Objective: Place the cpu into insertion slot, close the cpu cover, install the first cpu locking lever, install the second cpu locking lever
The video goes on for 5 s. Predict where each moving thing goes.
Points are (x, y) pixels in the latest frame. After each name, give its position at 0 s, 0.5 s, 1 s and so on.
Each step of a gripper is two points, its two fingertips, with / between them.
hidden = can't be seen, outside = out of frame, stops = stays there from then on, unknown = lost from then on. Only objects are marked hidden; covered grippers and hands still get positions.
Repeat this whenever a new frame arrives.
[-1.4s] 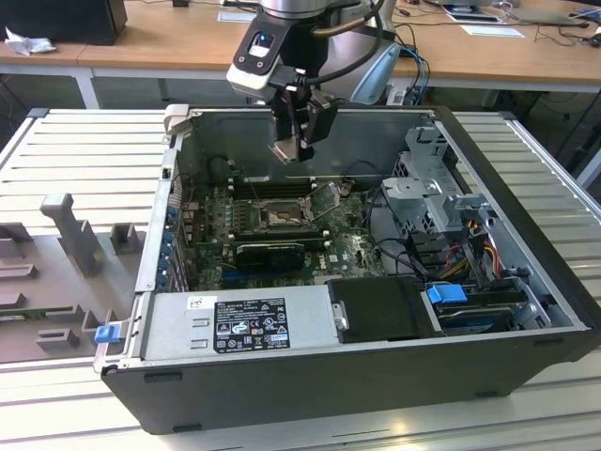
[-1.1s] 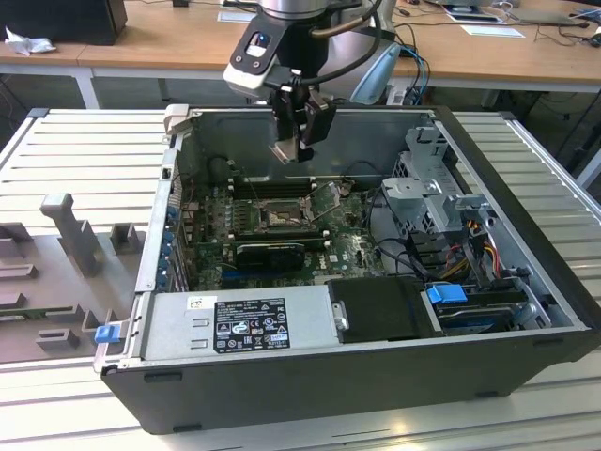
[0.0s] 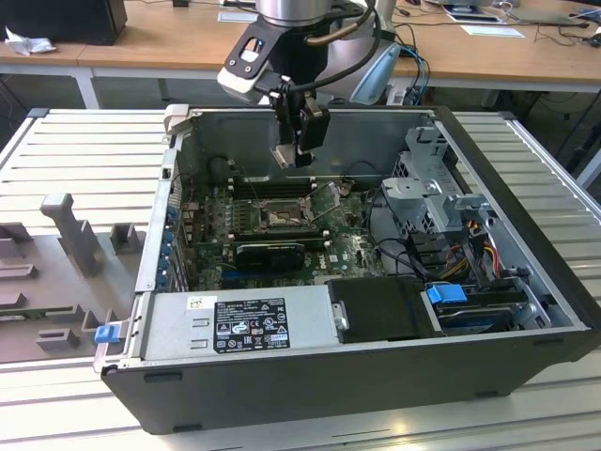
silver cpu chip: (293, 155) (293, 156) (293, 158) (294, 161) (295, 163) (295, 165) (295, 166) (295, 168) (295, 170) (294, 173) (294, 175)
gripper: (301, 166)/(289, 147) (301, 167)/(289, 148) (300, 168)/(291, 149) (299, 172)/(292, 152) (298, 175)/(294, 155) (297, 176)/(293, 156) (297, 178)/(293, 157) (297, 179)/(294, 159) (296, 181)/(295, 161) (296, 185)/(294, 165) (296, 187)/(294, 167)

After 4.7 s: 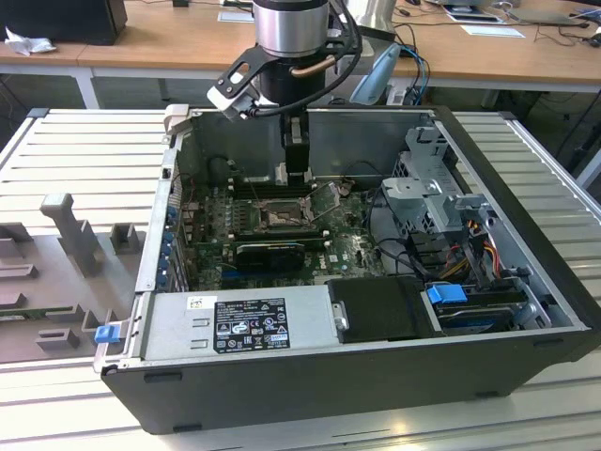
silver cpu chip: (294, 175) (294, 175) (294, 177) (294, 178) (294, 180) (294, 182) (294, 183) (294, 185) stops
gripper: (296, 186)/(294, 166) (296, 187)/(294, 167) (296, 188)/(294, 168) (296, 190)/(293, 170) (295, 192)/(293, 172) (295, 194)/(293, 174) (295, 195)/(293, 175) (295, 196)/(293, 176) (295, 197)/(293, 177) stops

